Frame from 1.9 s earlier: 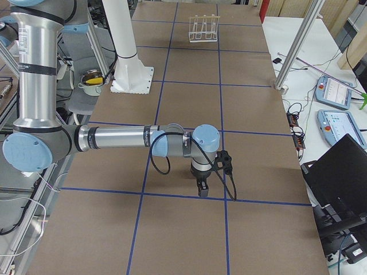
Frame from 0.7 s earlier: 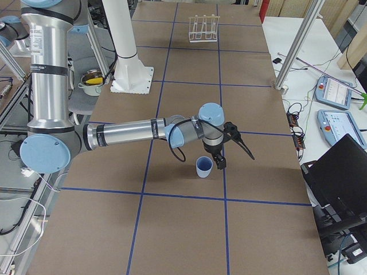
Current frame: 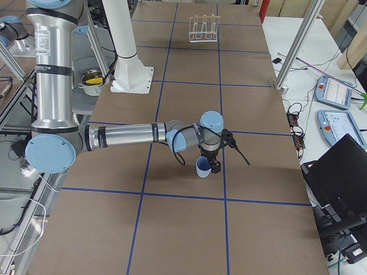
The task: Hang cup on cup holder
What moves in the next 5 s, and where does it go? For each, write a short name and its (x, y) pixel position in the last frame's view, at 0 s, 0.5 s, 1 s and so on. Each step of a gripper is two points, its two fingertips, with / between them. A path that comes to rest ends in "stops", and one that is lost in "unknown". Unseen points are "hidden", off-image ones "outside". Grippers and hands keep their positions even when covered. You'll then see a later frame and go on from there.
light blue cup: (204, 167) (204, 167) (204, 167) (205, 165) (209, 153) (213, 142) (216, 118) (217, 89) (212, 72) (208, 54) (201, 39)
robot's left gripper: outside/(206, 0) outside/(206, 0) outside/(206, 0) outside/(205, 0) outside/(206, 0) outside outside outside (217, 1)/outside (212, 14)/(212, 5) (203, 15)/(204, 3)
robot's right gripper: (203, 156)/(213, 171) (204, 162)/(212, 177) (207, 165)/(215, 179) (208, 171)/(210, 174) (210, 167)/(210, 168) (217, 150)/(218, 150) (222, 122)/(222, 123) (220, 92)/(220, 93) (218, 72)/(218, 73) (211, 60)/(211, 61) (202, 46)/(202, 47)

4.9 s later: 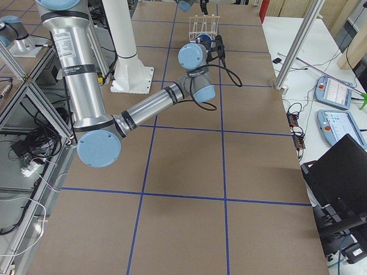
light blue cup: (204, 41) (192, 31) (183, 25) (176, 20) (177, 19) (178, 18) (177, 17) (177, 17) (177, 17) (179, 17) (181, 17)
robot's left gripper: (205, 15)/(206, 4) (197, 15)/(199, 2) (190, 17)/(193, 2) (183, 19)/(186, 5) (177, 20)/(180, 6) (176, 20)/(179, 6) (176, 20)/(179, 6) (177, 20)/(178, 8) stops
robot's right gripper: (204, 50)/(205, 51) (191, 38)/(191, 39) (180, 32)/(180, 33) (177, 29)/(177, 30) (179, 28)/(179, 29) (180, 27)/(180, 28) (179, 27)/(179, 28) (179, 26)/(179, 27) (178, 24)/(180, 29) (184, 30)/(190, 44) (203, 48)/(207, 64)

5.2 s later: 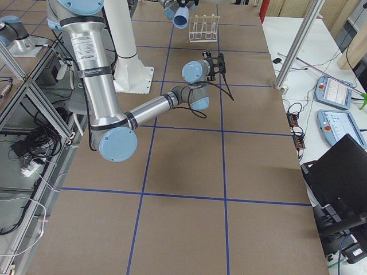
light blue cup: (181, 17) (193, 22) (198, 21) (202, 18) (206, 16) (211, 15) (217, 15) (220, 15) (218, 18) (217, 20) (217, 25)
robot's left gripper: (180, 19)/(181, 8) (191, 23)/(191, 14) (201, 22)/(201, 17) (202, 16)/(202, 16) (206, 11)/(205, 14) (214, 9)/(213, 13) (219, 8)/(218, 12) (219, 10)/(218, 15) (217, 12)/(216, 17) (215, 16)/(215, 20) (216, 21)/(215, 26)
robot's right gripper: (210, 55)/(213, 71) (222, 84)/(225, 101) (224, 118)/(230, 134) (217, 143)/(226, 159) (214, 154)/(223, 170) stops

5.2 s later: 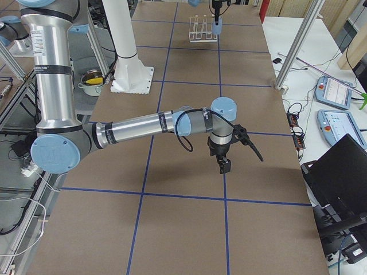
robot's left gripper: (216, 22)/(215, 26) (215, 24)/(215, 29) (216, 22)/(215, 28) (221, 9)/(219, 16) outside/(216, 0) outside outside stops
robot's right gripper: (213, 156)/(222, 172) (213, 156)/(222, 172) (213, 156)/(222, 172) (212, 157)/(221, 174) (210, 161)/(218, 178) (205, 172)/(210, 192) (201, 174)/(202, 195) stops

